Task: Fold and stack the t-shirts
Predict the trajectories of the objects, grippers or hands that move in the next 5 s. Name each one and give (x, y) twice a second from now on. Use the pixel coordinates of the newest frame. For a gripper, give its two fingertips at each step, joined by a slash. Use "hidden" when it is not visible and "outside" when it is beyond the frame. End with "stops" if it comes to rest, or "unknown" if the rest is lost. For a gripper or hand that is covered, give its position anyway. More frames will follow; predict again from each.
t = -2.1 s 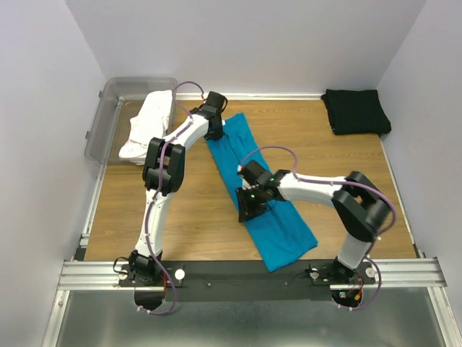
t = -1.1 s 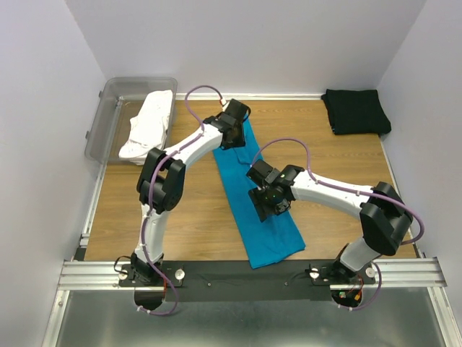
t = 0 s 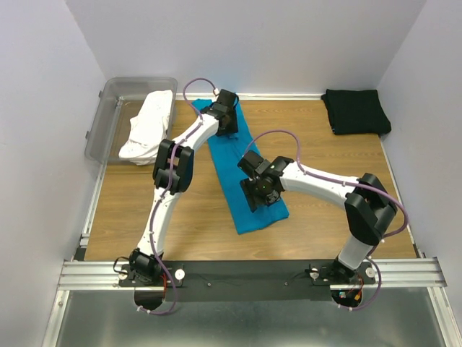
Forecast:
teal t-shirt: (239, 163) (239, 163) (239, 163) (239, 163) (239, 163) (239, 163) (239, 163) (240, 175) (240, 181) (239, 166) (238, 163)
robot's left gripper: (224, 133)/(234, 132) (228, 125)/(243, 124) (222, 211)/(237, 209) (230, 225)/(245, 222) (232, 225)/(247, 222) (233, 229)/(246, 226) (237, 230)/(243, 228) (237, 235)/(237, 235) (224, 256)/(224, 256) (223, 194)/(223, 194) (215, 176)/(215, 176)
robot's right gripper: (253, 209)/(267, 204) (279, 191)/(293, 191) (286, 205)/(297, 206) (280, 208)/(290, 209) (280, 212)/(287, 212) (284, 214)/(284, 214) (284, 214)/(284, 214) (284, 222)/(284, 222) (280, 240)/(280, 240) (272, 185)/(272, 185) (266, 168)/(266, 168)

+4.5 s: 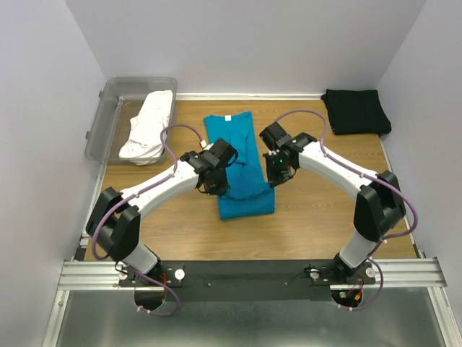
teal t-shirt: (239, 166) (238, 163) (237, 160) (236, 158) (236, 158) (236, 158) (234, 158) (234, 165) (234, 167) (233, 166) (232, 162)
robot's left gripper: (223, 193)/(223, 193) (215, 176)/(215, 176) (215, 170)/(215, 170) (214, 170)/(214, 170) (208, 161)/(220, 159) (232, 189)/(232, 189) (233, 196)/(233, 196) (230, 205)/(230, 205) (217, 172)/(219, 172) (212, 166)/(212, 166) (208, 163)/(214, 162)
robot's right gripper: (272, 185)/(272, 185) (266, 168)/(266, 168) (264, 163)/(264, 163) (263, 161)/(263, 161) (257, 161)/(266, 160) (246, 172)/(247, 172) (241, 171)/(242, 171) (242, 133)/(243, 133) (247, 153)/(248, 153) (250, 165)/(251, 165) (253, 160)/(253, 160)

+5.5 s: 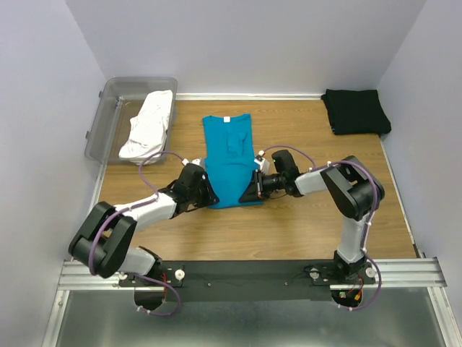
robot's left gripper: (217, 200)/(218, 199) (213, 206)/(214, 206) (210, 203)/(211, 203) (203, 203)/(211, 200) (195, 195)/(214, 190) (190, 198)/(211, 193) (191, 200)/(213, 197) (194, 204)/(216, 202) (198, 212)/(217, 211) (206, 210)/(222, 209) (215, 209)/(219, 209)
robot's right gripper: (240, 200)/(240, 200) (244, 200)/(244, 200) (223, 203)/(224, 203) (224, 196)/(228, 197) (249, 190)/(265, 189) (258, 201)/(271, 201) (256, 203)/(266, 203) (259, 205)/(265, 205) stops

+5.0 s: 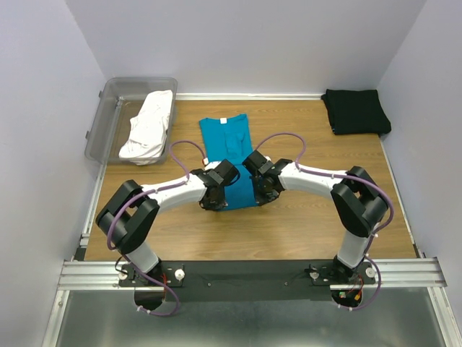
teal t-shirt: (232, 163) (228, 166) (225, 169) (227, 181) (227, 186) (227, 188) (226, 190) (216, 182) (210, 176) stops
robot's left gripper: (215, 209)/(219, 209) (221, 211)/(221, 211) (221, 216)/(221, 216) (230, 227)/(230, 227) (241, 261)/(241, 261) (229, 224)/(229, 224) (210, 202)/(210, 202) (192, 185)/(192, 185) (188, 179)/(188, 179) (185, 172)/(191, 170) (191, 137)/(198, 135)
robot's right gripper: (261, 204)/(261, 204) (261, 204)/(261, 204) (260, 207)/(260, 207) (266, 212)/(266, 212) (282, 222)/(282, 222) (256, 185)/(256, 185) (234, 169)/(234, 169) (218, 154)/(218, 154) (222, 158)/(222, 158) (220, 157)/(225, 155) (238, 156)/(251, 154)

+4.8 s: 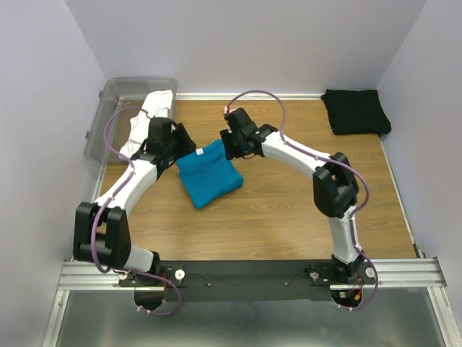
teal t-shirt: (209, 174) (210, 174) (217, 185) (237, 216) (243, 224) (243, 224) (249, 200) (259, 183) stops
robot's left gripper: (183, 150)/(194, 145) (197, 151)/(200, 150) (207, 164)/(208, 163) (240, 200)/(241, 199) (247, 169)/(249, 168) (234, 187)/(234, 187) (230, 194)/(230, 194) (232, 200)/(233, 200) (230, 187)/(232, 187) (235, 181)/(237, 180) (239, 185)/(241, 185)
robot's right gripper: (226, 156)/(236, 153) (252, 166)/(265, 164) (263, 177)/(276, 175) (265, 177)/(277, 176) (262, 208)/(269, 207) (267, 204)/(267, 204) (244, 171)/(244, 171) (236, 158)/(240, 157) (252, 171)/(262, 168) (248, 186)/(258, 182) (255, 181)/(255, 181)

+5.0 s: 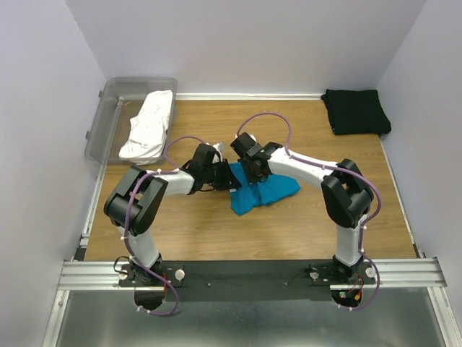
teal t-shirt: (260, 182) (259, 187) (256, 188) (254, 191) (253, 193) (253, 194) (252, 195) (250, 196) stops
robot's left gripper: (239, 185)/(241, 185) (242, 190)/(242, 190) (243, 192)/(243, 192) (241, 192)/(242, 191) (237, 193)/(239, 192) (233, 198)/(233, 198) (234, 199)/(234, 199) (233, 200)/(233, 200) (217, 200)/(220, 198) (237, 178)/(240, 177) (238, 221)/(238, 221)
robot's right gripper: (255, 181)/(255, 181) (249, 171)/(249, 171) (238, 182)/(238, 182) (235, 185)/(235, 185) (234, 187)/(234, 187) (235, 189)/(235, 189) (231, 191)/(231, 191) (228, 195)/(231, 195) (229, 182)/(239, 181) (277, 168)/(282, 169) (272, 182)/(274, 183)

